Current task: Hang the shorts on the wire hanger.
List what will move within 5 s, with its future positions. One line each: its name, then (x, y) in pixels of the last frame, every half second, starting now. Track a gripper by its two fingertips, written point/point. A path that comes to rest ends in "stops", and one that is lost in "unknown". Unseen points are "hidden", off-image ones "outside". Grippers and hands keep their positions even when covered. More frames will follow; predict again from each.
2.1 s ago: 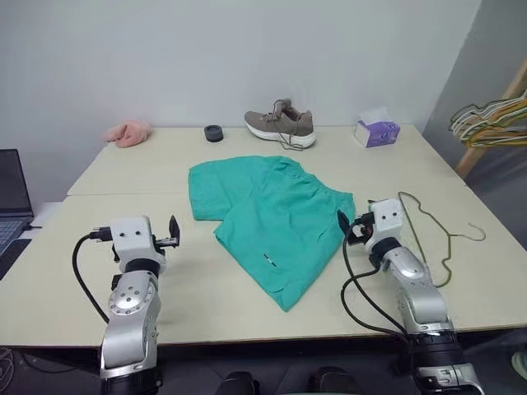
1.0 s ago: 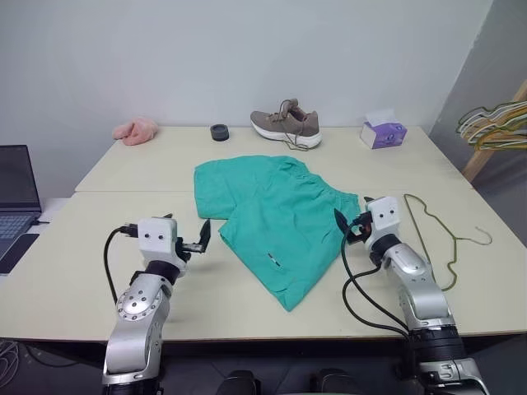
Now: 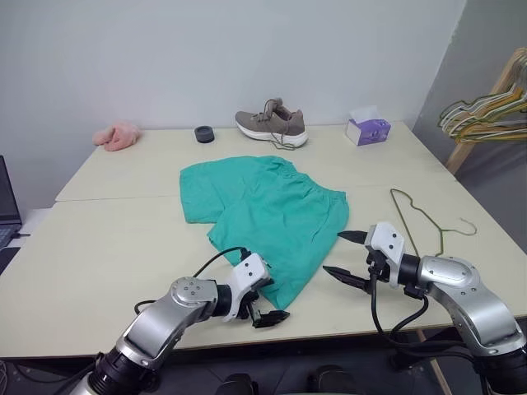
teal shorts: (264, 222) (259, 214) (247, 200) (245, 205) (259, 229) (271, 255) (273, 280) (276, 287) (276, 290) (272, 290) (268, 291)
olive green wire hanger: (427, 233) (425, 232) (425, 232) (426, 232) (424, 231) (423, 230) (424, 230) (427, 232) (427, 231) (420, 232) (413, 233)
left gripper: (274, 281)/(290, 314) (257, 273)/(260, 275) (213, 233)/(215, 235) (198, 240)/(200, 243) (204, 280)/(207, 283) (201, 319)/(203, 326) (196, 343)/(195, 365) (203, 321)/(200, 366) (231, 231)/(247, 263) (238, 230)/(252, 265) (245, 229)/(256, 266)
right gripper: (322, 266)/(337, 234) (324, 259)/(337, 226) (317, 237)/(324, 209) (314, 230)/(318, 211) (336, 257)/(338, 246) (354, 296)/(352, 287) (363, 332)/(346, 303) (364, 313)/(340, 275) (352, 207)/(378, 186) (383, 228)/(407, 215) (414, 249)/(436, 244)

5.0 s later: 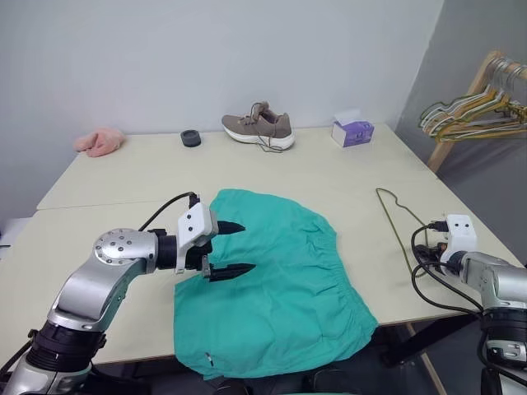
olive green wire hanger: (413, 233) (385, 228) (362, 209) (321, 209) (290, 214) (276, 215) (271, 216) (268, 228) (270, 240) (274, 246) (284, 246)
left gripper: (245, 229)/(256, 266) (233, 230)/(246, 264) (207, 217)/(227, 244) (204, 223)/(224, 245) (215, 235)/(234, 255) (238, 251)/(250, 267) (249, 261)/(252, 267) (237, 268)/(238, 270) (228, 271)/(229, 274) (229, 270)/(230, 276) (228, 261)/(231, 274)
right gripper: (414, 249)/(436, 244) (410, 245)/(416, 242) (395, 225)/(399, 222) (357, 208)/(359, 204) (330, 199)/(331, 196) (315, 192)/(317, 189) (309, 194)/(311, 188) (327, 218)/(332, 193) (330, 247)/(334, 217) (320, 265)/(322, 246) (328, 270)/(330, 266)

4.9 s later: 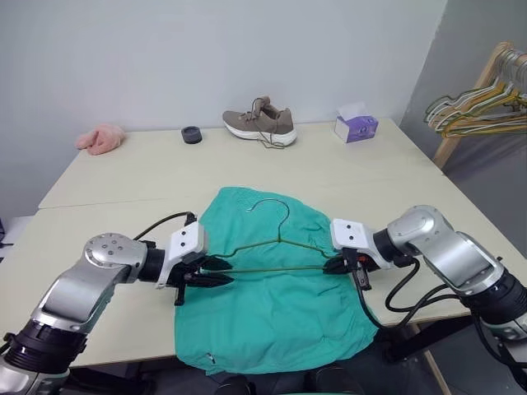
teal shorts: (268, 289) (268, 289) (266, 290) (260, 291) (259, 291) (259, 292) (259, 292) (254, 295) (251, 298) (249, 299) (247, 300)
olive green wire hanger: (276, 249) (318, 235) (385, 250) (397, 262) (380, 257) (356, 248) (336, 233) (291, 230) (264, 238) (260, 244) (258, 237)
left gripper: (233, 267)/(235, 280) (206, 236)/(215, 252) (211, 233)/(223, 259) (217, 236)/(228, 264) (214, 235)/(226, 264) (211, 236)/(223, 264) (206, 228)/(221, 254) (209, 205)/(221, 235) (225, 225)/(231, 262) (227, 251)/(229, 256) (227, 251)/(229, 255)
right gripper: (322, 270)/(324, 265) (354, 272)/(355, 268) (409, 304)/(410, 301) (417, 322)/(418, 319) (403, 318)/(404, 314) (370, 303)/(371, 300) (356, 284)/(357, 281) (338, 254)/(338, 250) (319, 245)/(319, 241) (315, 244)/(317, 240) (313, 269)/(317, 258)

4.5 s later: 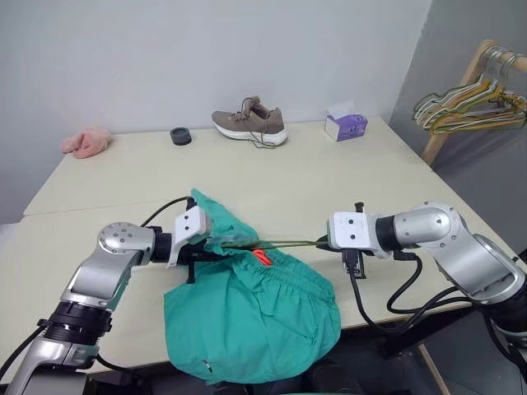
olive green wire hanger: (260, 244) (258, 237) (255, 231) (251, 223) (246, 231) (240, 238) (228, 251) (235, 243) (235, 241) (234, 241) (234, 248)
left gripper: (227, 251)/(229, 256) (227, 251)/(229, 255) (227, 251)/(228, 255) (226, 249)/(227, 253) (215, 260)/(216, 263) (204, 271)/(205, 274) (188, 282)/(189, 285) (198, 276)/(198, 278) (198, 275)/(198, 277) (198, 275)/(198, 277) (195, 278)/(195, 281)
right gripper: (315, 244)/(317, 240) (313, 269)/(317, 258) (311, 294)/(317, 276) (308, 308)/(313, 300) (321, 282)/(325, 276) (335, 257)/(337, 253) (352, 239)/(352, 237) (319, 259)/(327, 237) (302, 255)/(312, 238) (310, 245)/(311, 242) (315, 242)/(317, 238)

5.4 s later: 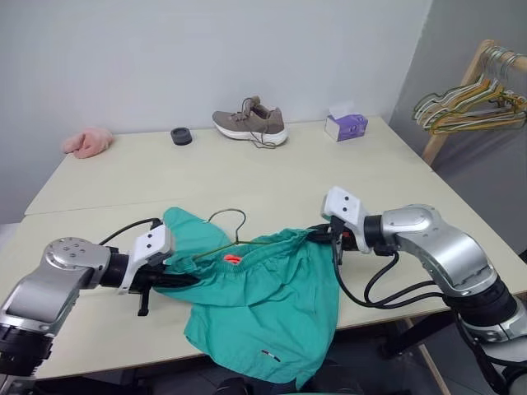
teal shorts: (255, 294) (262, 294) (265, 295) (268, 295) (286, 284) (349, 268) (403, 261) (451, 256) (500, 251) (505, 267) (509, 286)
olive green wire hanger: (239, 249) (249, 249) (255, 249) (257, 250) (302, 216) (401, 207) hidden hidden hidden hidden hidden
left gripper: (199, 279)/(199, 281) (211, 276)/(211, 279) (217, 278)/(217, 280) (216, 275)/(216, 278) (188, 231)/(198, 242) (254, 203)/(269, 227) (293, 194)/(308, 226) (320, 188)/(334, 228) (348, 183)/(359, 229) (346, 184)/(357, 230) (337, 186)/(348, 230)
right gripper: (305, 236)/(307, 230) (312, 253)/(315, 227) (300, 261)/(305, 245) (299, 263)/(302, 257) (331, 247)/(333, 245) (408, 252)/(409, 249) outside outside outside outside outside

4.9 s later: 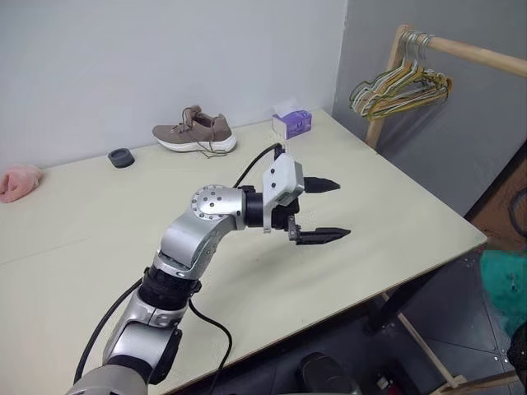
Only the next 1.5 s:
teal shorts: (510, 287) (509, 283) (507, 279) (511, 268)
left gripper: (341, 187)/(352, 231) (320, 185)/(333, 226) (299, 183)/(315, 220) (245, 170)/(272, 194)

